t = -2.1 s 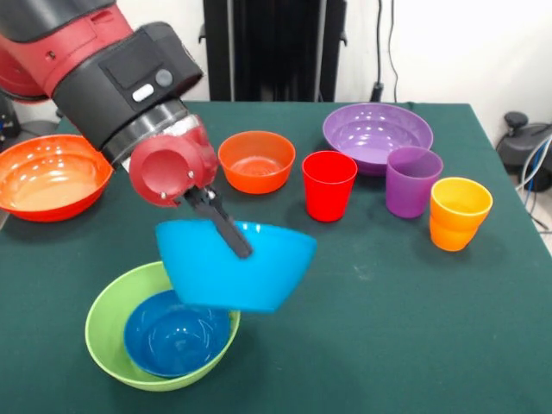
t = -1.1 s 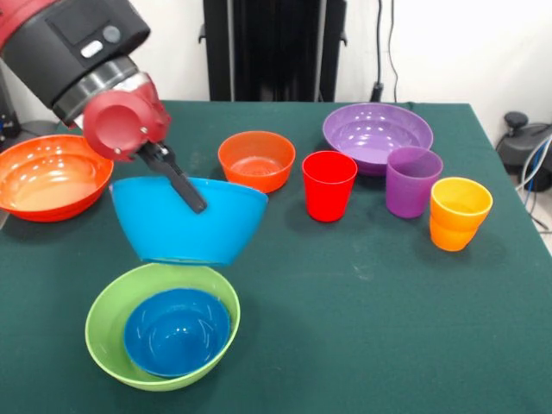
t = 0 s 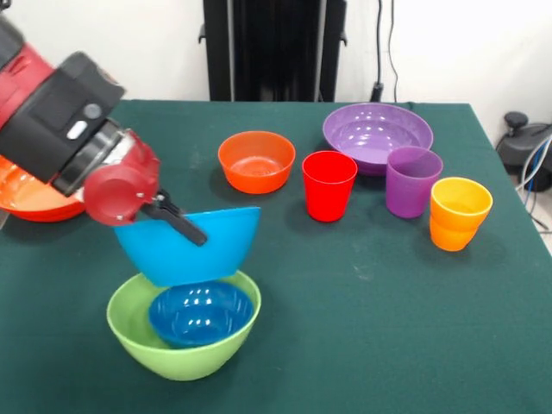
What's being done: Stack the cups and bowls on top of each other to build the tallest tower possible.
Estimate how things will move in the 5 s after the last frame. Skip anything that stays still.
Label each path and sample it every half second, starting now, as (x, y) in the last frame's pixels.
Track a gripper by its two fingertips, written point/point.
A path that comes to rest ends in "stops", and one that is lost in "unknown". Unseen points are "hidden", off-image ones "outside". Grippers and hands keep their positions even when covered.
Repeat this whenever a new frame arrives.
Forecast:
large light blue bowl: (190, 247) (128, 239) (74, 233) (44, 244) (49, 229) (67, 222) (88, 218) (110, 216) (129, 216) (143, 219) (142, 216)
green bowl: (184, 321) (216, 323) stops
small dark blue bowl: (201, 316) (223, 315) (227, 323) stops
gripper: (200, 240)/(200, 240) (145, 232)/(145, 232) (79, 226)/(79, 226) (39, 236)/(39, 236) (48, 222)/(48, 222) (63, 213)/(63, 213) (79, 216)/(79, 216) (103, 215)/(103, 215) (131, 230)/(131, 230) (146, 241)/(146, 241) (137, 257)/(137, 257)

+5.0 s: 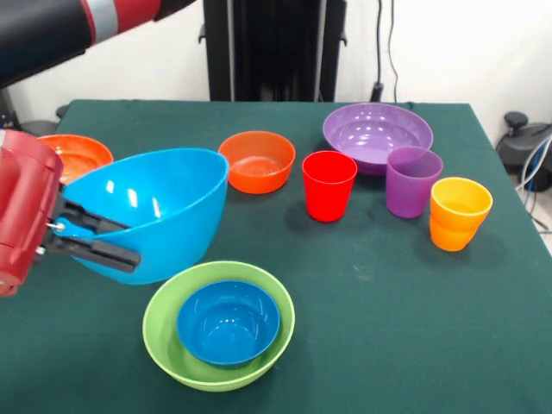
large light blue bowl: (141, 216) (103, 177) (80, 216) (59, 289) (60, 312) (72, 318) (81, 330) (90, 349) (105, 361) (129, 363) (143, 362)
gripper: (135, 256)/(135, 256) (87, 212)/(87, 212) (42, 198)/(42, 198) outside outside (10, 368)/(10, 368) (21, 382)/(21, 382) (30, 409)/(30, 409) outside outside outside

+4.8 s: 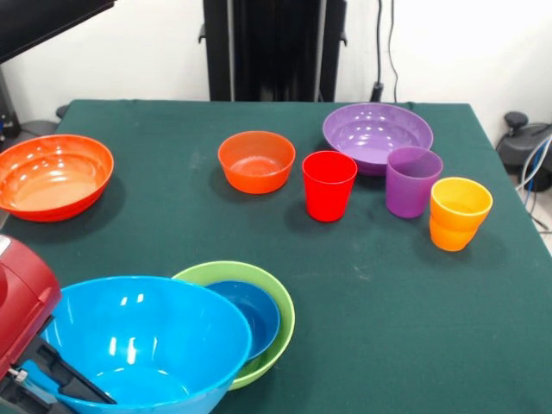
large light blue bowl: (141, 362) (147, 360) (139, 353) (128, 345) (121, 336) (118, 307) (106, 274) (103, 265) (141, 269) (247, 292) (365, 300)
gripper: outside outside outside (76, 412)/(76, 412) (64, 402)/(64, 402) (66, 353)/(66, 353) (61, 306)/(61, 306) (51, 303)/(51, 303) (86, 298)/(86, 298) (217, 327)/(217, 327) (383, 334)/(383, 334)

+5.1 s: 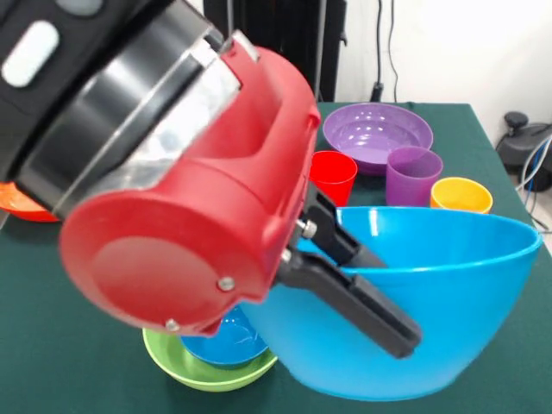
large light blue bowl: (388, 301) (378, 254) (343, 232) (294, 239) (271, 231) (278, 220) (283, 212) (257, 197) (201, 184) (153, 220) (158, 285)
gripper: (398, 327)/(398, 327) (393, 260)/(393, 260) (360, 222)/(360, 222) (310, 245)/(310, 245) (289, 241)/(289, 241) (302, 232)/(302, 232) (307, 227)/(307, 227) (276, 210)/(276, 210) (208, 194)/(208, 194) (150, 246)/(150, 246) (131, 331)/(131, 331)

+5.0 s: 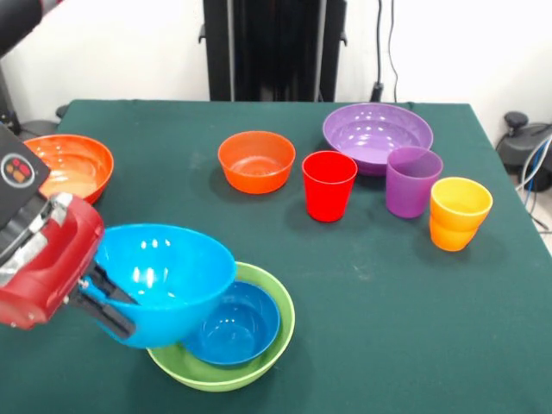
large light blue bowl: (158, 285) (166, 329) (190, 295) (211, 262) (218, 257) (232, 291) (261, 310) (275, 303) (275, 280) (269, 272) (257, 268)
gripper: (130, 314)/(130, 314) (136, 367)/(136, 367) (167, 350)/(167, 350) (196, 294)/(196, 294) (205, 291)/(205, 291) (218, 329)/(218, 329) (248, 361)/(248, 361) (265, 360)/(265, 360) (271, 331)/(271, 331) (269, 323)/(269, 323) (256, 324)/(256, 324)

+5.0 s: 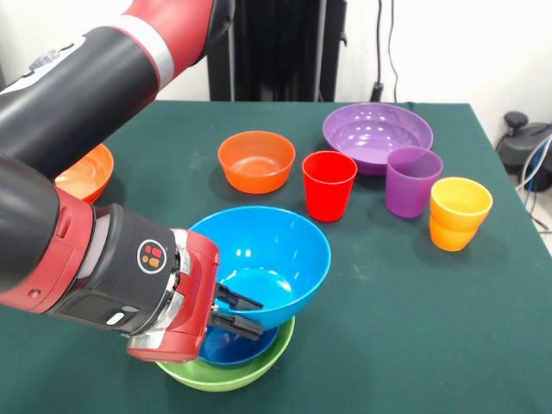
large light blue bowl: (257, 268) (248, 257) (248, 259) (248, 258) (247, 256) (242, 253) (234, 253) (226, 262) (221, 274) (217, 287) (230, 297)
green bowl: (218, 326) (219, 327) (219, 327) (219, 327) (223, 329) (228, 333) (232, 333) (233, 322) (238, 332) stops
small dark blue bowl: (228, 324) (229, 324) (229, 324) (230, 324) (232, 326) (236, 328) (238, 327) (233, 310) (242, 320) (243, 324) (239, 326)
gripper: (256, 324)/(256, 324) (241, 321)/(241, 321) (243, 320)/(243, 320) (243, 320)/(243, 320) (241, 319)/(241, 319) (231, 319)/(231, 319) (216, 321)/(216, 321) (212, 327)/(212, 327) (204, 341)/(204, 341) (203, 346)/(203, 346) (188, 397)/(209, 346)

